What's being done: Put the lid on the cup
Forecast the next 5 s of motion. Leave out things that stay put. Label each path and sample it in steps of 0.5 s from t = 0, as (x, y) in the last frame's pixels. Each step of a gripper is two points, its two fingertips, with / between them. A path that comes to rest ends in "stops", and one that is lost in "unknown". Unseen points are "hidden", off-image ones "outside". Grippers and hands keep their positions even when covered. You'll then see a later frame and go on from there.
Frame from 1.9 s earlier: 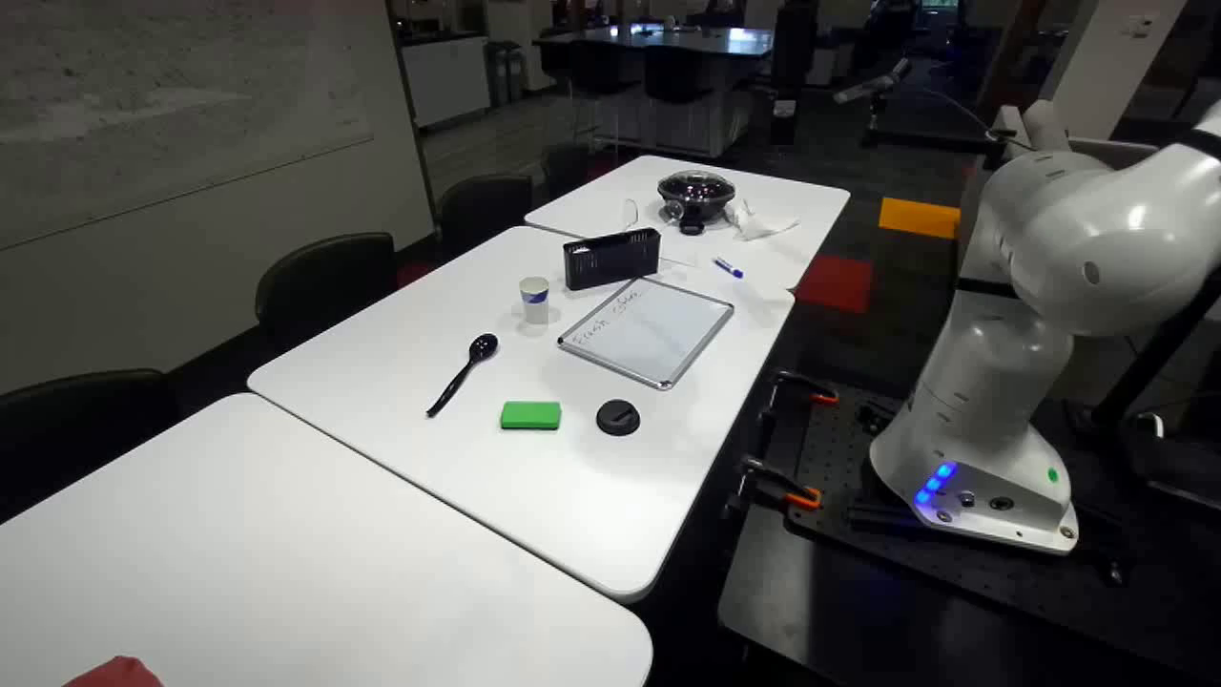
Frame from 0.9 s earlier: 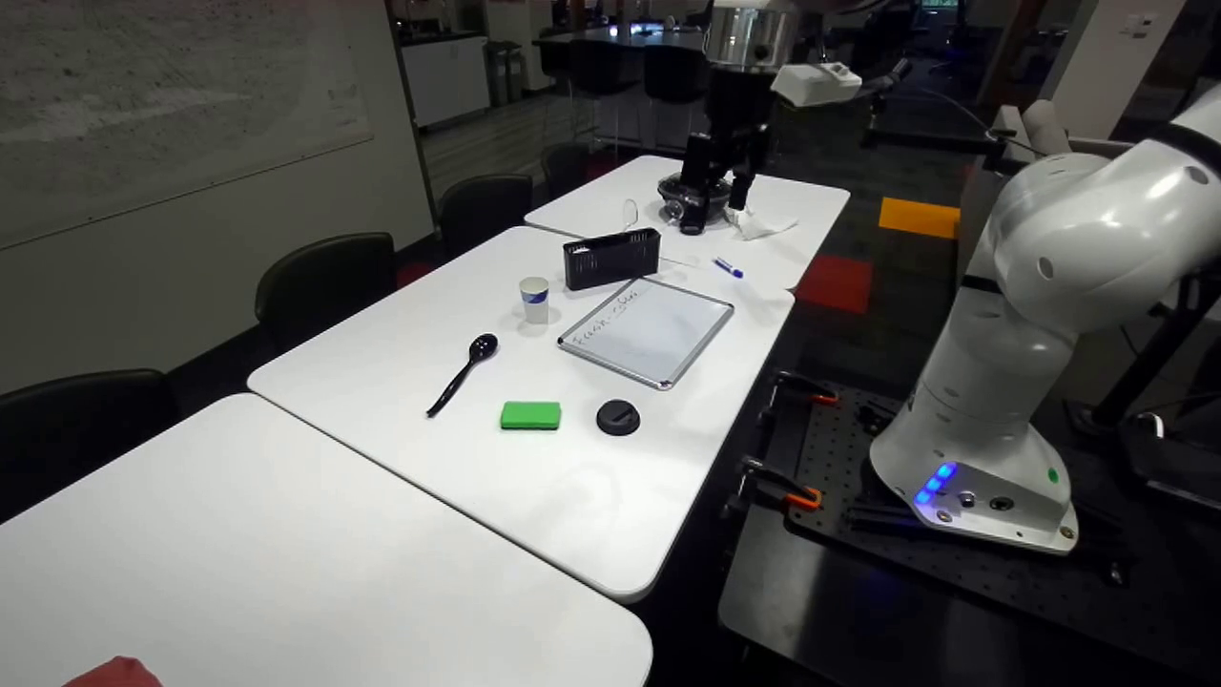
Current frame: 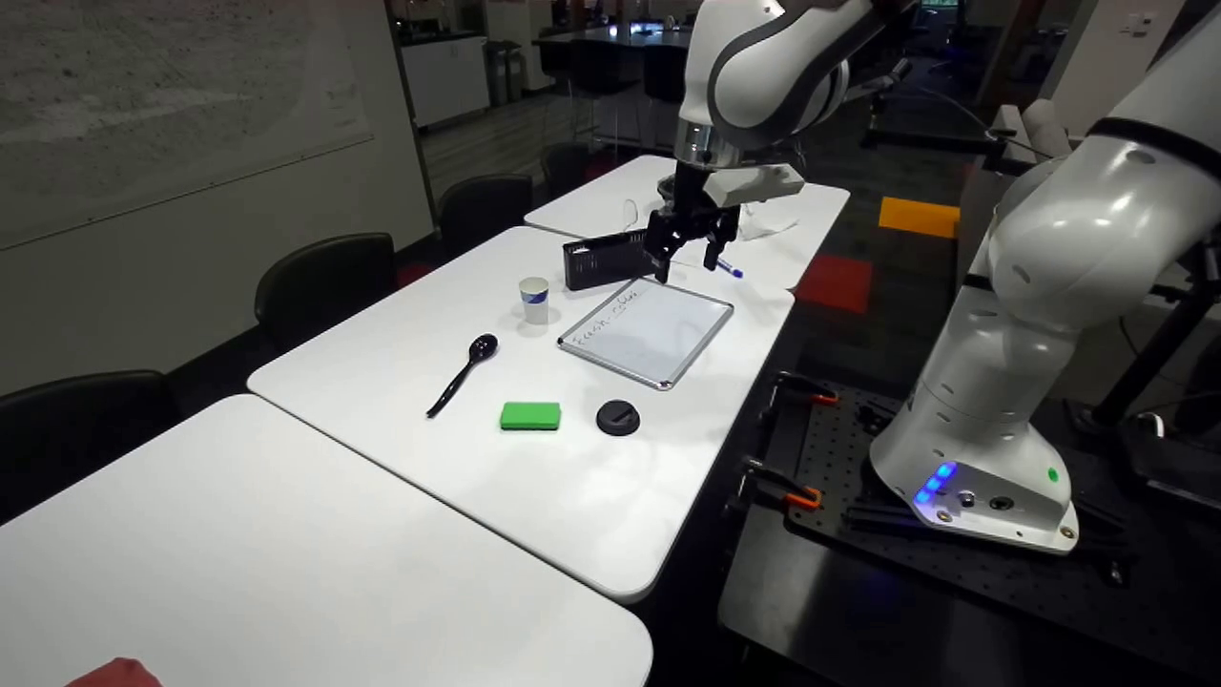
gripper: (705, 268)/(661, 279) (681, 306)/(631, 307) (680, 353)/(628, 350) (683, 363)/(631, 355) (683, 391)/(633, 377) (661, 398)/(614, 383) (670, 403)/(623, 388) (685, 420)/(639, 406) (683, 420)/(637, 406) (676, 423)/(637, 411) (671, 425)/(634, 414)

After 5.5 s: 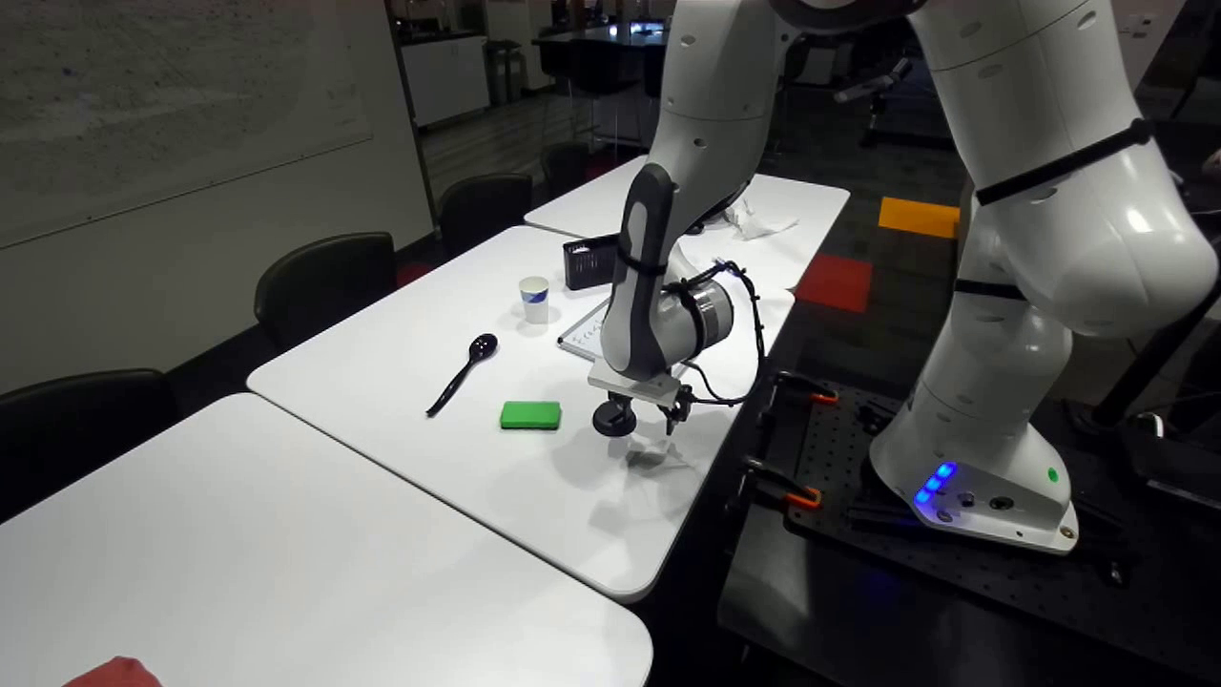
black cup lid: (614, 418) (614, 418) (614, 418) (613, 418) (615, 419) (615, 416) (611, 381) (602, 341) (592, 307) (567, 260) (544, 238)
gripper: (669, 429)/(629, 418) (666, 429)/(625, 417) (662, 426)/(625, 415) (657, 426)/(625, 416) (644, 424)/(625, 418) (634, 420)/(629, 418) (630, 382)/(625, 381) (627, 363)/(623, 362) (611, 333)/(607, 331) (586, 257)/(583, 254) (552, 242)/(549, 239)

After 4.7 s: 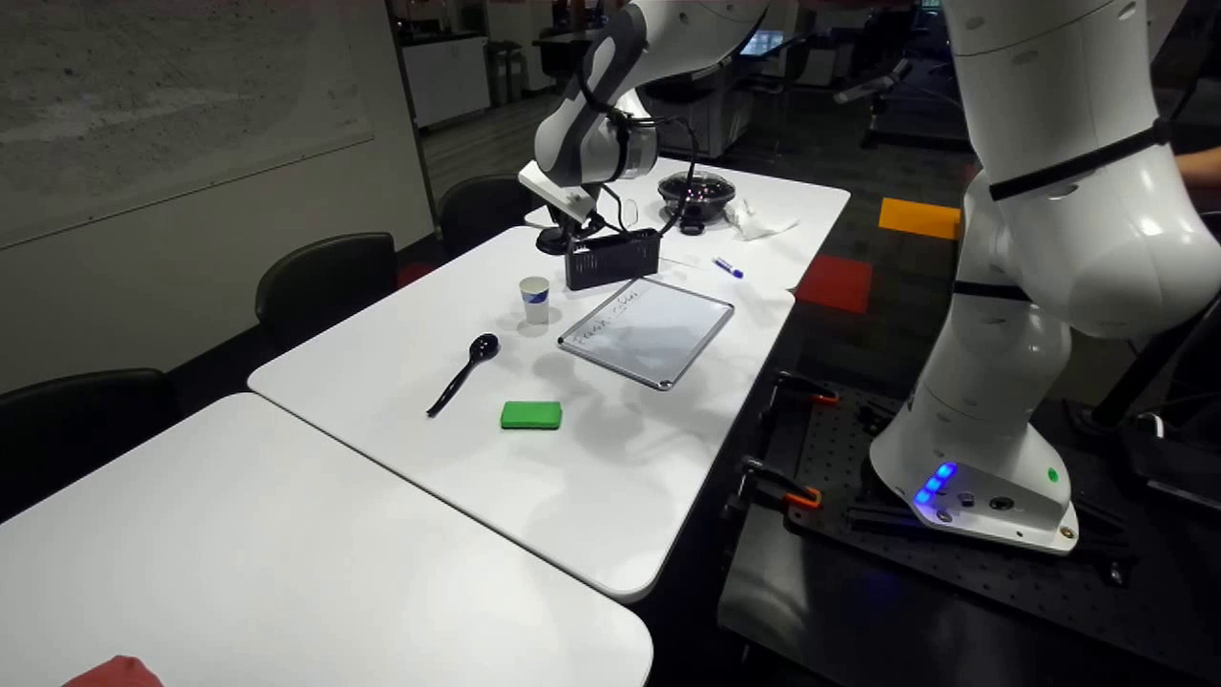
black cup lid: (555, 240) (540, 237) (539, 238) (532, 249) (530, 260) (530, 268) stops
gripper: (568, 245)/(565, 243) (552, 243)/(549, 240) (550, 242)/(547, 239) (542, 253)/(539, 251) (542, 265)/(539, 263) (541, 273)/(538, 271) (538, 279)/(535, 277) (537, 279)/(534, 277) (537, 277)/(534, 276) (541, 272)/(538, 270) (547, 275)/(544, 273)

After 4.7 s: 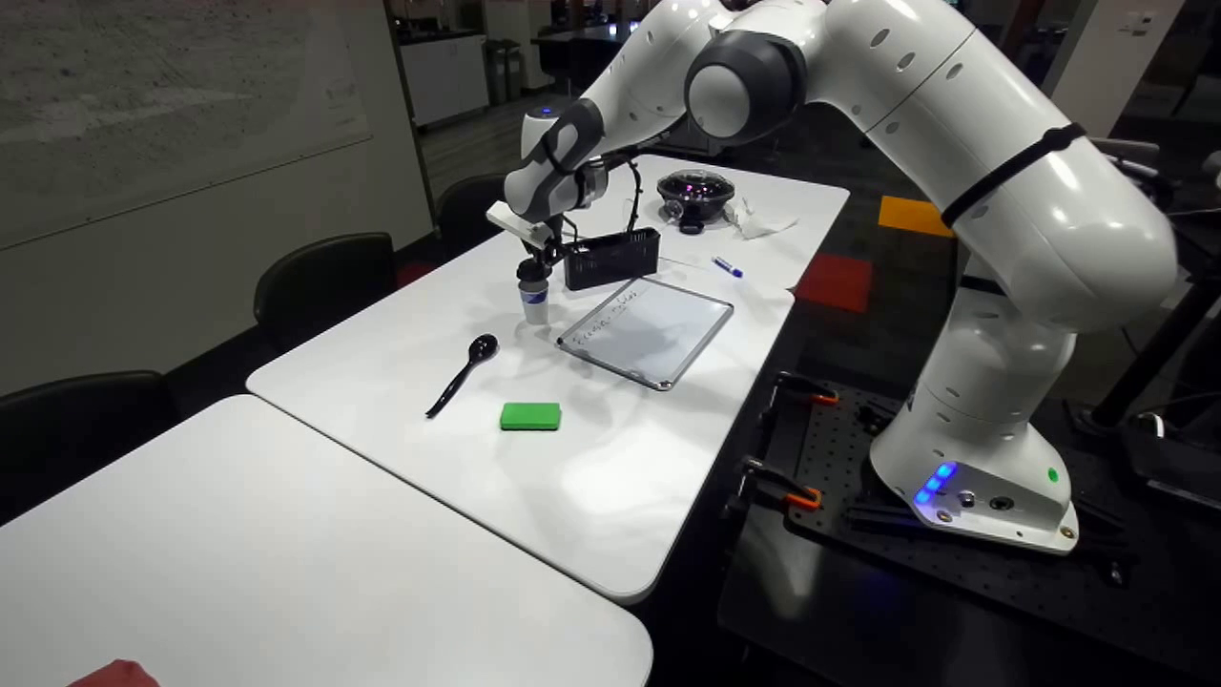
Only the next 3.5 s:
gripper: (544, 273)/(541, 271) (547, 276)/(544, 274) (547, 278)/(544, 277) (545, 282)/(542, 280) (545, 283)/(542, 281) (548, 287)/(539, 282) (554, 285)/(529, 269) (557, 250)/(527, 229)

